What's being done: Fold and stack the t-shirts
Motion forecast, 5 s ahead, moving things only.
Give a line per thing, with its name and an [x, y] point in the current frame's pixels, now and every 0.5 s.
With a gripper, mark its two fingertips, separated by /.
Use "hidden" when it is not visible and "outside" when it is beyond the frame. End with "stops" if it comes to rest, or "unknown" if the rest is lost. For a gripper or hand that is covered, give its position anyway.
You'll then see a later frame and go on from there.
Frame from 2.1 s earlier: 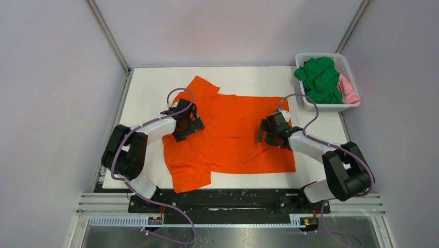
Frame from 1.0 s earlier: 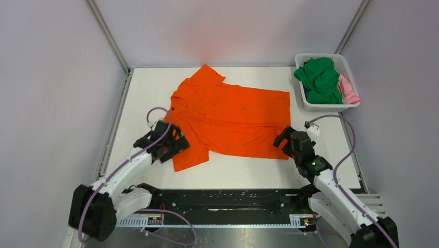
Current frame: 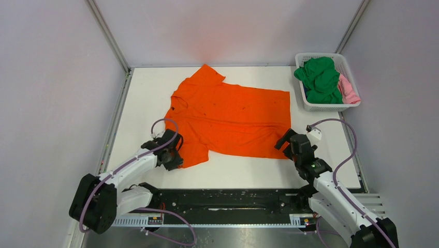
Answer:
robot's left gripper: [177, 166]/[180, 165] [180, 163]/[180, 163] [180, 163]/[180, 163] [179, 164]/[180, 164] [181, 174]/[182, 173] [185, 172]/[186, 171] [188, 139]/[189, 139] [182, 122]/[183, 122] [186, 106]/[186, 106] [181, 109]/[197, 101] [187, 128]/[201, 118]
robot's right gripper: [278, 141]/[294, 151] [280, 143]/[296, 153] [279, 149]/[292, 160] [279, 151]/[280, 152] [281, 164]/[281, 164] [280, 168]/[280, 168] [284, 156]/[284, 156] [284, 145]/[284, 145] [284, 137]/[285, 137] [285, 124]/[299, 136] [254, 136]/[271, 142]

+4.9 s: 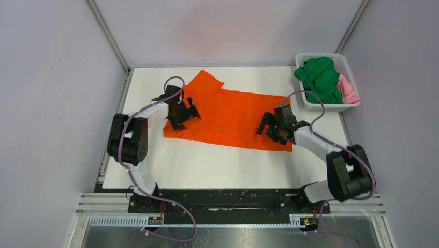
orange t-shirt: [226, 116] [227, 123] [228, 141] [228, 149] stops
robot's left gripper: [185, 127]/[200, 118] [189, 141]/[203, 132] [188, 166]/[204, 156] [180, 170]/[197, 161] [179, 126]/[196, 116] [184, 95]/[200, 90] [190, 100]/[196, 99] [194, 104]/[195, 104] [194, 113]/[194, 113] stops
robot's right gripper: [257, 133]/[273, 140] [251, 145]/[267, 150] [259, 163]/[275, 170] [264, 165]/[281, 172] [270, 146]/[286, 154] [267, 148]/[284, 154] [267, 147]/[285, 153] [271, 140]/[289, 148] [273, 115]/[290, 123] [275, 111]/[289, 116] [273, 112]/[288, 116]

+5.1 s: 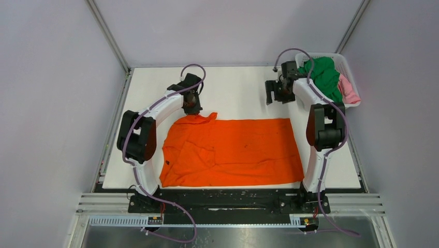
orange t-shirt: [230, 151] [230, 151] [230, 151] [231, 151] [231, 153] [232, 156] [232, 161] [233, 162] [233, 162] [233, 161] [235, 149]
robot's left gripper: [196, 113]/[197, 113] [195, 112]/[196, 112] [195, 113]/[195, 113] [193, 117]/[193, 117] [190, 127]/[190, 127] [185, 137]/[186, 137] [177, 142]/[177, 142] [176, 166]/[177, 166] [167, 173]/[183, 161] [184, 163]/[199, 153] [195, 130]/[207, 117]
robot's right gripper: [267, 104]/[282, 103] [276, 119]/[281, 110] [282, 120]/[282, 120] [280, 126]/[280, 126] [280, 130]/[280, 130] [283, 139]/[283, 139] [288, 140]/[288, 140] [290, 149]/[290, 149] [288, 157]/[298, 139] [269, 133]/[290, 131] [255, 147]/[273, 151]

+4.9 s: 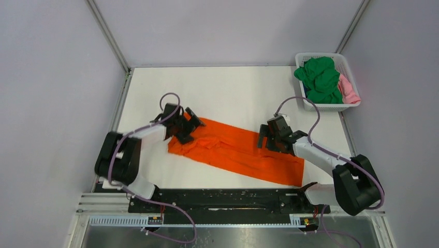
orange t-shirt: [237, 151] [222, 135] [216, 133] [215, 133] [215, 133] [217, 133] [219, 134] [219, 137] [220, 134] [221, 123] [221, 118]
robot's left gripper: [193, 138]/[205, 125] [218, 90]/[227, 78] [221, 87]/[228, 74] [177, 86]/[192, 75] [176, 171]/[189, 162] [185, 179]/[194, 173] [193, 184]/[199, 181] [199, 188]/[199, 188] [202, 180]/[202, 180] [204, 146]/[205, 146] [204, 122]/[204, 122]
robot's right gripper: [258, 145]/[276, 149] [211, 160]/[227, 160] [214, 156]/[229, 153] [222, 169]/[235, 167] [220, 189]/[231, 185] [230, 186]/[232, 185] [234, 185]/[236, 184] [235, 191]/[236, 190] [234, 178]/[235, 178] [239, 149]/[240, 148] [238, 131]/[239, 131]

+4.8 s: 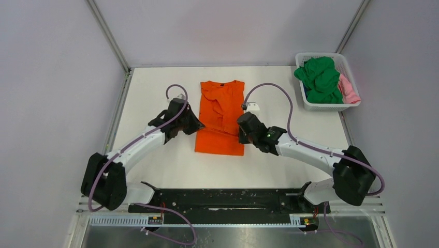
orange t-shirt: [221, 119] [221, 117] [221, 117] [221, 117] [221, 118] [221, 135] [220, 149] [219, 151] [219, 148] [219, 144] [220, 141]
robot's left gripper: [203, 126]/[204, 126] [204, 123]/[205, 122] [194, 114]/[208, 104] [191, 150]/[205, 142] [202, 148]/[203, 147] [198, 163]/[199, 162] [189, 159]/[190, 159] [188, 150]/[189, 150] [193, 135]/[194, 134] [199, 124]/[200, 124] [196, 117]/[211, 109]
robot's right gripper: [239, 135]/[240, 135] [236, 127]/[239, 127] [235, 114]/[252, 116] [236, 145]/[251, 147] [237, 149]/[241, 149] [240, 169]/[240, 169] [240, 179]/[240, 179] [238, 170]/[238, 170] [241, 156]/[241, 156] [243, 143]/[243, 143] [243, 120]/[250, 132]

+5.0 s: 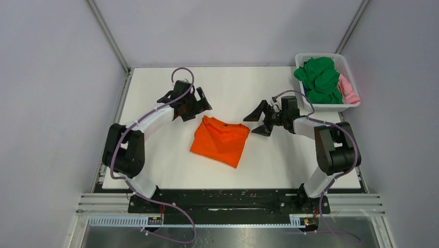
orange t-shirt: [220, 141] [220, 142] [220, 141] [220, 138] [221, 138] [222, 138] [215, 129] [178, 105] [159, 93] [154, 89] [153, 88]
robot's left gripper: [196, 116]/[211, 108] [206, 125]/[222, 118] [208, 123]/[223, 115] [204, 124]/[218, 114] [191, 126]/[207, 118] [200, 138]/[207, 135] [197, 125]/[198, 125] [159, 100]/[159, 100] [140, 90]/[141, 89] [137, 86]/[138, 86] [129, 87]/[144, 80]
robot's right gripper: [244, 120]/[252, 130] [235, 135]/[247, 141] [229, 125]/[241, 133] [231, 122]/[244, 131] [254, 121]/[268, 127] [276, 137]/[291, 144] [277, 139]/[293, 146] [277, 137]/[294, 142] [282, 136]/[300, 142] [284, 135]/[303, 141] [285, 136]/[304, 142]

